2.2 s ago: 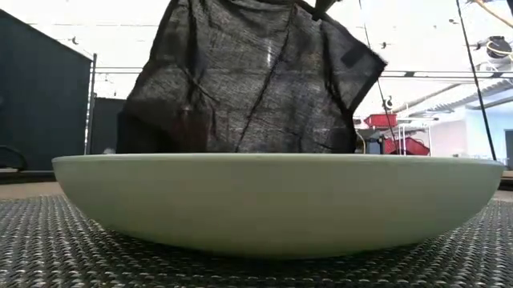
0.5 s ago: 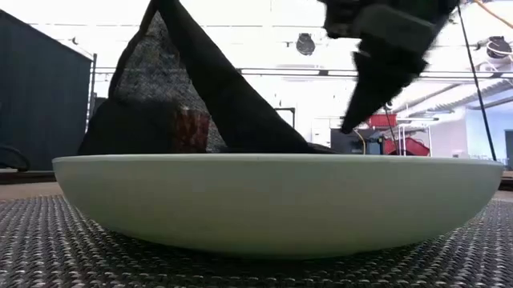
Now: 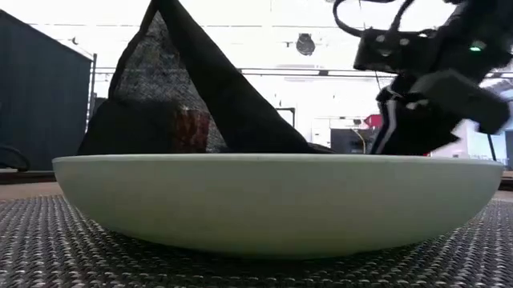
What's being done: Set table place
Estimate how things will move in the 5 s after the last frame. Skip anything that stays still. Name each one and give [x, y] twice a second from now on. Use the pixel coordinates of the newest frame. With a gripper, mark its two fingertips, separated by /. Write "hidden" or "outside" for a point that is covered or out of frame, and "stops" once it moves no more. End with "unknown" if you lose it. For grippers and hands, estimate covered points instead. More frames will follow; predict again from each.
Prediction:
black cloth napkin: [192, 124] [192, 124] [202, 126] [229, 125] [251, 116] [273, 111] [285, 108] [289, 98] [305, 106] [323, 102] [333, 102]
left gripper: outside outside outside [155, 4]/[159, 2] outside [207, 2]/[211, 1] [216, 5]/[220, 3] outside outside [193, 2]/[197, 1] [190, 4]/[194, 3]
right gripper: [365, 172]/[383, 176] [357, 180]/[373, 182] [339, 146]/[343, 147] [372, 74]/[377, 76] [405, 47]/[410, 49] [404, 30]/[408, 32] [374, 14]/[378, 16] [370, 2]/[374, 4] [394, 3]/[398, 5] outside [457, 3]/[463, 5]

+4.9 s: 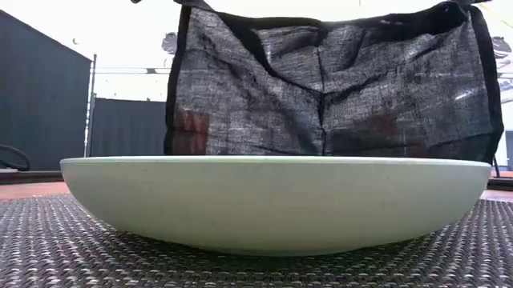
black cloth napkin: [333, 102] [335, 99] [341, 101] [345, 114] [349, 153] [352, 158] [338, 170] [333, 183] [337, 188] stops
left gripper: [191, 5]/[195, 3] [186, 2]/[191, 1] [178, 17]/[183, 16] [180, 40]/[184, 39] [189, 93]/[193, 90] [198, 104]/[202, 102] [202, 110]/[206, 109] [193, 112]/[197, 112] [187, 111]/[192, 111] [188, 108]/[193, 107] [189, 105]/[194, 104]
right gripper: [457, 3]/[463, 5] outside outside [492, 32]/[497, 34] [460, 100]/[465, 100] [439, 114]/[444, 114] [432, 119]/[438, 119] [424, 116]/[430, 116] [419, 126]/[425, 126] [420, 146]/[427, 147] [420, 166]/[428, 168]

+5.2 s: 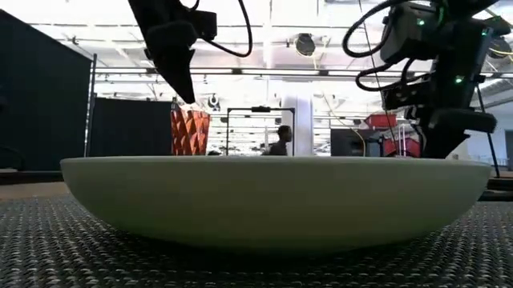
left gripper: [189, 104]/[194, 102] [188, 104]/[193, 102] [184, 104]/[188, 102] [180, 102]/[186, 100] [180, 101]/[185, 100] [180, 101]/[184, 99] [180, 101]/[184, 99] [177, 98]/[182, 97] [183, 96]/[188, 93] [190, 93]/[197, 90] [191, 95]/[200, 92]
right gripper: [421, 174]/[429, 176] [433, 158]/[438, 158] [403, 147]/[410, 148] [393, 165]/[402, 167] [394, 184]/[403, 185] [384, 172]/[392, 174] [365, 143]/[371, 147] [413, 150]/[422, 152] outside outside outside

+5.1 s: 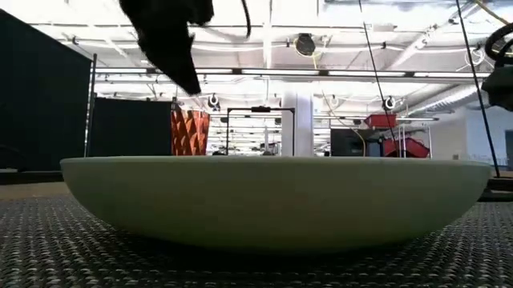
pale green plate: [275, 201] [275, 201] [275, 201] [275, 201] [275, 201] [280, 201] [301, 204] [307, 205] [310, 206] [313, 207] [316, 207]
dark woven placemat: [256, 242] [256, 242] [256, 242] [256, 242] [256, 242] [258, 242] [265, 243] [267, 244] stops
left gripper: [192, 95]/[200, 93] [182, 93]/[216, 90] [172, 90]/[232, 87] [237, 137]/[250, 134] [183, 165]/[200, 163] [140, 188]/[160, 186] [140, 190]/[160, 188] [139, 190]/[159, 188] [136, 190]/[156, 188] stops
right gripper: outside outside [466, 139]/[486, 146] [416, 128]/[433, 135] [367, 135]/[379, 145] [330, 146]/[339, 158] [350, 175]/[366, 182] [387, 180]/[403, 183] [381, 152]/[396, 154] outside outside

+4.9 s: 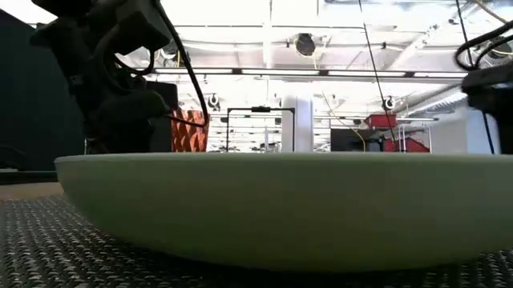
black cloth napkin: hidden hidden hidden [345, 184] [332, 178] [293, 171] [267, 166] [245, 162] [232, 166] [232, 174] [232, 174]
left gripper: [135, 190]/[155, 188] [135, 190]/[155, 188] [135, 190]/[155, 188] [135, 190]/[155, 188] [138, 190]/[158, 188] [141, 189]/[161, 187] [144, 185]/[163, 182] [147, 180]/[164, 177] [153, 150]/[168, 144] [172, 124]/[185, 113] [191, 153]/[207, 140]
right gripper: outside outside outside outside [410, 119]/[414, 122] [325, 116]/[329, 120] [262, 110]/[266, 115] [209, 104]/[213, 109] [195, 95]/[201, 106] [249, 84]/[259, 100] [296, 78]/[305, 89]

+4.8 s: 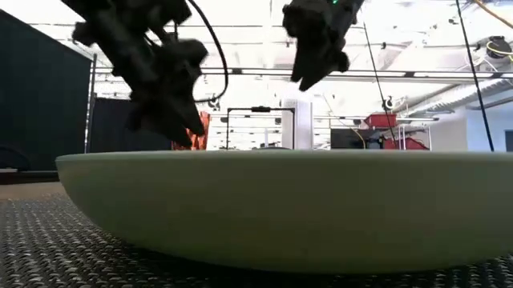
left gripper: [189, 149]/[204, 134] [194, 160]/[212, 149] [198, 171]/[221, 163] [203, 180]/[228, 175] [210, 182]/[228, 178] [213, 178]/[223, 175] [223, 158]/[228, 155] [200, 171]/[213, 167] [192, 178]/[208, 173] [188, 171]/[196, 169] [180, 178]/[187, 176]
right gripper: [293, 81]/[302, 91] [301, 74]/[310, 85] [310, 68]/[318, 79] [317, 62]/[325, 74] [317, 62]/[325, 74] [319, 66]/[328, 74] stops

